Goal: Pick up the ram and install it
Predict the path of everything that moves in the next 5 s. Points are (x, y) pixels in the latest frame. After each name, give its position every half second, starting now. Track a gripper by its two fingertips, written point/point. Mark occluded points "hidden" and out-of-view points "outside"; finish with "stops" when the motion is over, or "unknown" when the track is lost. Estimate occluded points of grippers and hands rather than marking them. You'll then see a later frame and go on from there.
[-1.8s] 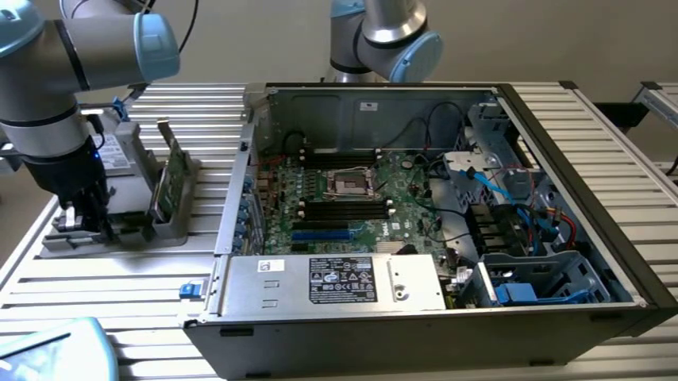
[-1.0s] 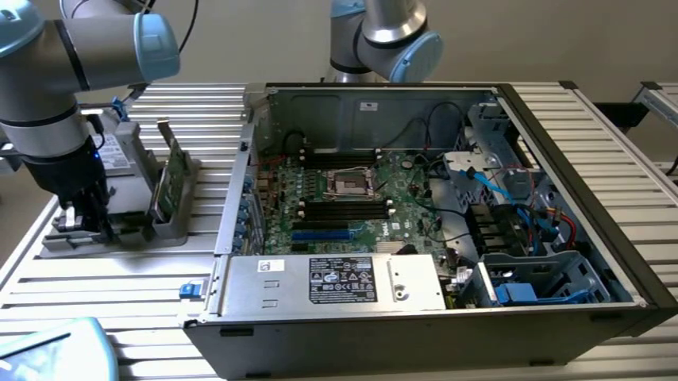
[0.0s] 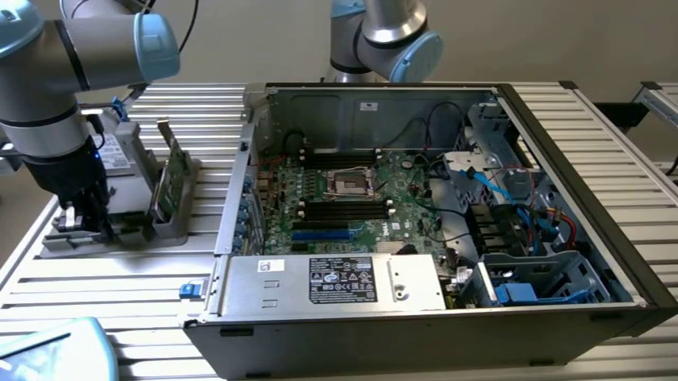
green RAM stick: (96, 233) (96, 232) (97, 230) (97, 230) (96, 228) (96, 227) (93, 224) (89, 220) (84, 214) (83, 206) (83, 197)
gripper: (103, 235)/(102, 237) (104, 235)/(103, 237) (104, 233)/(103, 235) (104, 232)/(104, 234) (104, 231)/(103, 233) (103, 229)/(102, 231) (101, 226)/(100, 228) (98, 222)/(97, 224) (94, 214)/(94, 216) (93, 205)/(92, 207) (95, 196)/(94, 199)

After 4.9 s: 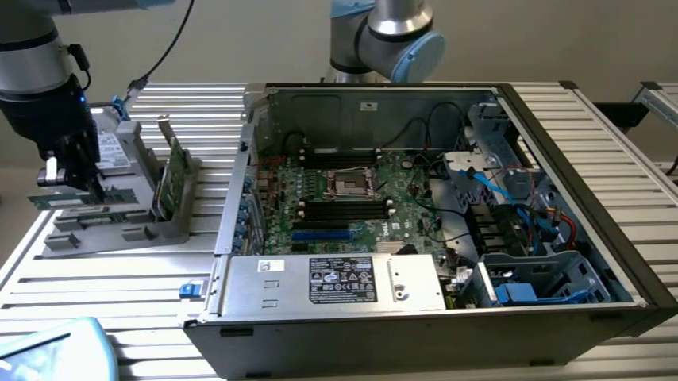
green RAM stick: (83, 199) (87, 190) (92, 181) (100, 174) (107, 167) (115, 160) (122, 154) (128, 150) (136, 145) (144, 142) (154, 140)
gripper: (94, 198)/(93, 200) (98, 189)/(97, 191) (103, 180)/(102, 182) (109, 170)/(108, 172) (116, 160)/(116, 162) (126, 156)/(125, 158) (137, 152)/(137, 155) (145, 148)/(145, 150) (152, 142)/(152, 145) (159, 138)/(159, 141) (170, 137)/(170, 140)

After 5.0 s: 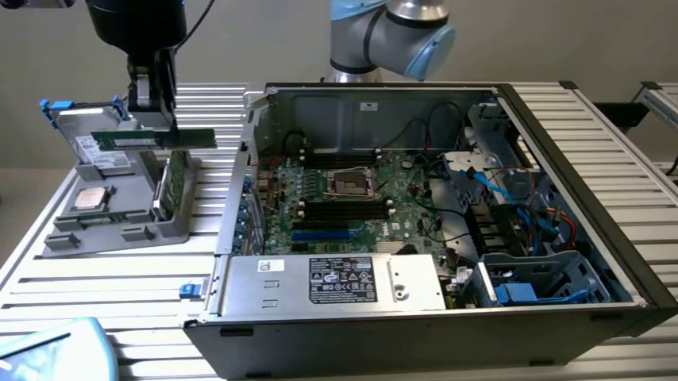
green RAM stick: (154, 140) (166, 139) (177, 138) (189, 138) (201, 137) (217, 136) (238, 135) (256, 132) (272, 129) (281, 126) (291, 125)
gripper: (170, 137)/(170, 140) (182, 137)/(182, 139) (194, 136)/(194, 139) (206, 136)/(206, 138) (217, 135)/(217, 138) (232, 134)/(233, 137) (253, 133)/(253, 136) (272, 131)/(273, 133) (287, 127)/(288, 130) (294, 124)/(295, 127) (304, 123)/(304, 126)

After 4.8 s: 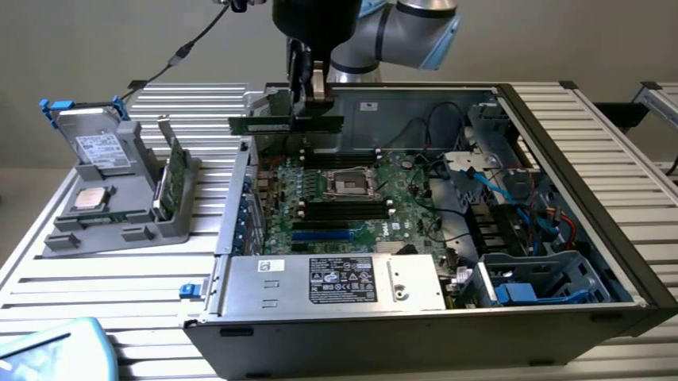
green RAM stick: (286, 125) (299, 125) (309, 125) (314, 127) (320, 128) (326, 129) (333, 130) (338, 130) (344, 131) (351, 131) (360, 131)
gripper: (299, 124)/(300, 126) (312, 123)/(313, 126) (322, 123)/(323, 126) (327, 125)/(328, 127) (333, 127)/(334, 129) (338, 128)/(339, 130) (343, 129)/(344, 131) (350, 129)/(350, 132) (355, 129)/(355, 132) (361, 129)/(362, 132) (371, 130)/(371, 132)

